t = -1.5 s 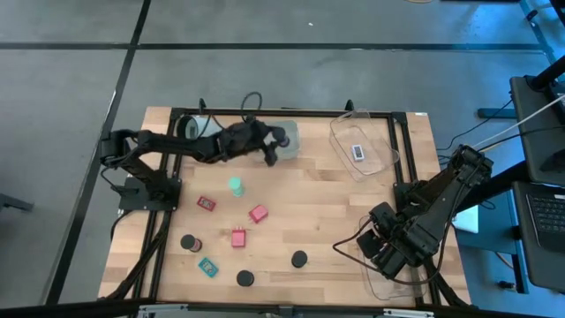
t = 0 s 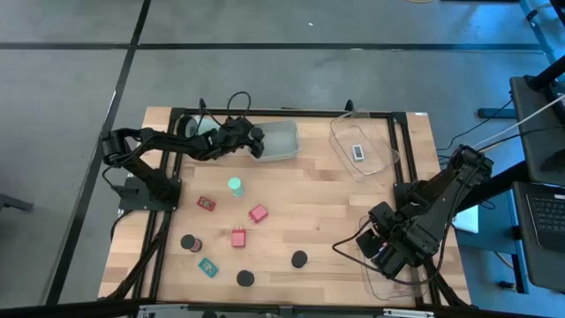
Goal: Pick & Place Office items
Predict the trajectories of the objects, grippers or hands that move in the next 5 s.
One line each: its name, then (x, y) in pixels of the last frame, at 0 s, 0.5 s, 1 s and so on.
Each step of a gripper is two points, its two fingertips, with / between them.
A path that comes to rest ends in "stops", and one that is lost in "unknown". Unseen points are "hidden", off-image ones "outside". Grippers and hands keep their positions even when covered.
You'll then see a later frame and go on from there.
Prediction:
mint green bottle: (236, 186) (236, 186) (236, 186) (236, 186) (236, 186) (237, 183) (256, 162) (262, 148) (259, 148) stops
robot's left gripper: (255, 126)/(265, 135) (263, 130)/(269, 143) (244, 180)/(243, 196) (237, 174)/(238, 193) (235, 173)/(237, 191) (237, 174)/(239, 184) (256, 154)/(259, 165) (262, 137)/(267, 147) (259, 142)/(263, 152) stops

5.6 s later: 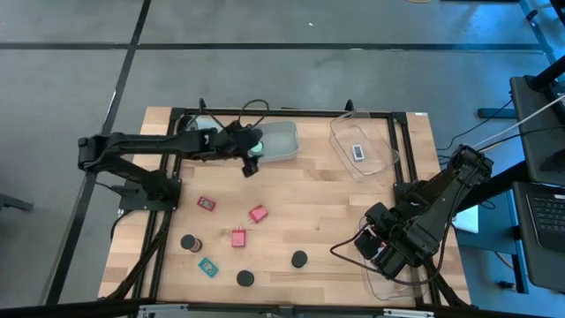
pink bottle with black cap: (191, 243) (191, 243) (191, 243) (191, 243) (192, 243) (197, 244) (207, 245) (207, 251) stops
robot's left gripper: (258, 142)/(264, 156) (228, 206)/(227, 221) (193, 224)/(194, 241) (186, 233)/(189, 249) (189, 231)/(192, 249) (188, 235)/(189, 248) (188, 236)/(191, 246) (192, 231)/(195, 245) (195, 230)/(197, 242) (198, 227)/(200, 238) (197, 225)/(199, 237)
robot's right gripper: (363, 230)/(378, 218) (360, 226)/(374, 214) (360, 227)/(373, 214) (360, 228)/(374, 216) (360, 229)/(374, 217) (360, 229)/(374, 217) (360, 229)/(374, 217) (360, 229)/(374, 217) (359, 215)/(368, 198) (361, 201)/(369, 186) (354, 205)/(361, 191)

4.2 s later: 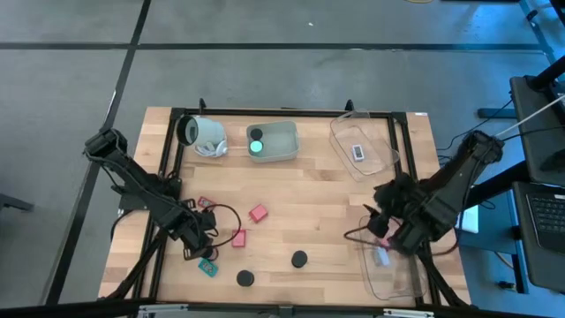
robot's left gripper: (197, 228)/(199, 240) (197, 225)/(199, 237) (197, 225)/(199, 237) (197, 225)/(199, 237) (197, 225)/(200, 236) (198, 224)/(201, 235) (204, 221)/(207, 232) (217, 216)/(221, 234) (249, 211)/(251, 232) (255, 217)/(257, 238) (255, 219)/(258, 240)
robot's right gripper: (364, 204)/(374, 189) (359, 201)/(367, 187) (352, 208)/(358, 194) (352, 208)/(358, 196) (353, 218)/(357, 204) (361, 236)/(362, 221) stops

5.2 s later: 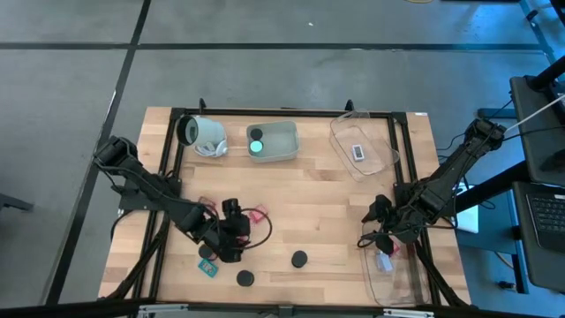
pink bottle with black cap: (207, 252) hidden hidden hidden hidden hidden (222, 215) hidden hidden hidden hidden
robot's left gripper: (250, 220)/(251, 241) (232, 224)/(242, 242) (211, 240)/(225, 254) (204, 244)/(219, 258) (207, 245)/(218, 254) (209, 241)/(218, 248) (236, 175)/(245, 183) (271, 130)/(279, 138) (273, 126)/(280, 133) (269, 129)/(276, 136) (266, 126)/(273, 134)

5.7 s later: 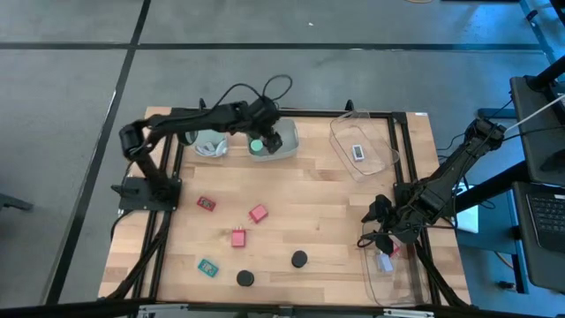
black-capped bottle: (245, 278) (245, 278) (245, 278) (245, 278) (245, 278) hidden hidden hidden (274, 177) hidden hidden
robot's left gripper: (273, 127)/(280, 138) (248, 186)/(253, 201) (230, 244)/(227, 264) (240, 258)/(236, 283) (252, 266)/(246, 292) (251, 263)/(246, 288) (249, 265)/(247, 279) (260, 243)/(262, 256) (271, 153)/(278, 163) (273, 138)/(281, 145) (270, 139)/(278, 148)

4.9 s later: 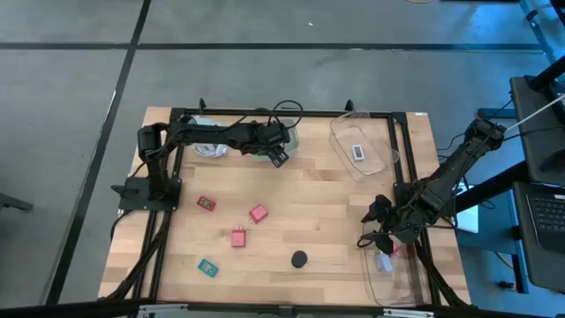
black-capped bottle: (299, 259) (299, 259) (299, 259) (299, 259) (299, 259) (299, 258) (299, 254) (305, 216) (285, 134) hidden hidden
robot's left gripper: (270, 139)/(278, 148) (272, 128)/(281, 139) (294, 187)/(296, 202) (297, 232)/(297, 250) (303, 246)/(304, 269) (305, 247)/(307, 269) (307, 247)/(310, 261) (313, 210)/(318, 222) (289, 130)/(298, 137) (290, 128)/(298, 133) (288, 127)/(297, 132)

